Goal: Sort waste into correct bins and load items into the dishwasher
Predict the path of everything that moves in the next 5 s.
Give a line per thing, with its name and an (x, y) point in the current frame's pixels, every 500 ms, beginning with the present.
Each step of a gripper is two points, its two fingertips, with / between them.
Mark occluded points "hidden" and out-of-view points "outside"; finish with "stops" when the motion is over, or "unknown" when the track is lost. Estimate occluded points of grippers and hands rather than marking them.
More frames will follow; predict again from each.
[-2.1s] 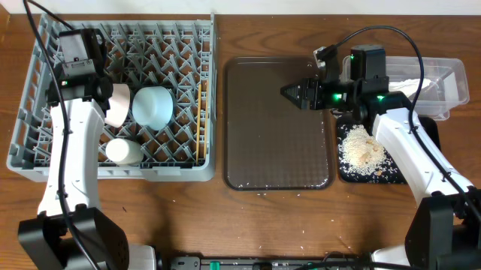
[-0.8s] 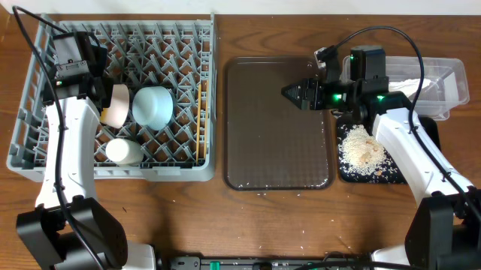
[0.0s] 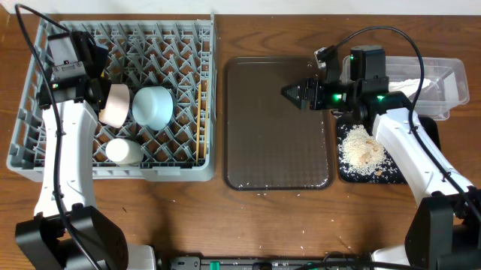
yellow plate: (80, 99) (80, 99) hidden hidden hidden hidden hidden hidden hidden (64, 105) (64, 105)
robot's left gripper: (79, 85)/(83, 87) (80, 84)/(84, 86) (72, 79)/(76, 80) (71, 81)/(76, 82) (72, 79)/(77, 81) (61, 88)/(65, 89) (60, 84)/(91, 93) (81, 64)/(119, 77) (70, 70)/(116, 74) (23, 132)/(88, 123) (34, 146)/(100, 138)
robot's right gripper: (282, 91)/(299, 91) (283, 91)/(299, 92) (284, 90)/(301, 91) (285, 94)/(302, 95) (286, 94)/(304, 96) (286, 95)/(305, 96) (286, 96)/(305, 98) (286, 96)/(305, 98) (287, 85)/(303, 85) (312, 51)/(348, 43) (343, 67)/(390, 58)

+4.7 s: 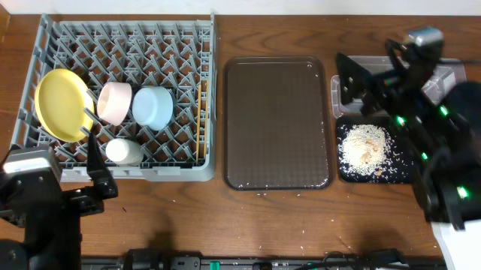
robot's left gripper: (20, 143)/(91, 133) (45, 157)/(108, 151) (53, 167)/(114, 162) (59, 156)/(110, 139) (89, 165)/(130, 150) (104, 163)/(142, 149) stops
robot's right gripper: (338, 57)/(384, 45) (338, 84)/(382, 76) (333, 143)/(374, 141) (334, 151)/(374, 149) (334, 150)/(374, 149) (334, 150)/(374, 149) (334, 151)/(374, 149) (334, 150)/(374, 149) (339, 107)/(386, 89) (340, 151)/(384, 137) (341, 158)/(384, 149)

